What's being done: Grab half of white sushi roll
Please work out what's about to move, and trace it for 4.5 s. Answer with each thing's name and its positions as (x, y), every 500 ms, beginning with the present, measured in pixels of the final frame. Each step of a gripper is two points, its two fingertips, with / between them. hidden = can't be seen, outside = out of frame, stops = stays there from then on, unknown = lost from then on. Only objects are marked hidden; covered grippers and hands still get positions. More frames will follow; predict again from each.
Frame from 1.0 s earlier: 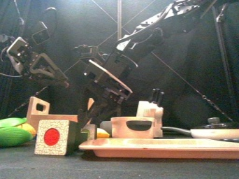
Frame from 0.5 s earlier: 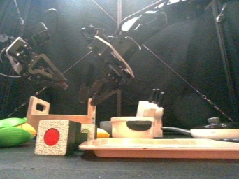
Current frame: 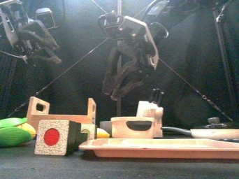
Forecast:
left gripper: (58, 48)/(60, 62) (52, 32)/(55, 35) (41, 50)/(38, 55) (20, 67)/(16, 70) outside outside outside outside outside outside
right gripper: (106, 93)/(114, 99) (137, 79)/(142, 90) (152, 74)/(156, 85) (170, 76)/(171, 88) (177, 82)/(179, 93) (181, 87)/(183, 98) (182, 91)/(183, 102) (182, 94)/(183, 105) (182, 98)/(184, 108) (183, 102)/(185, 111)

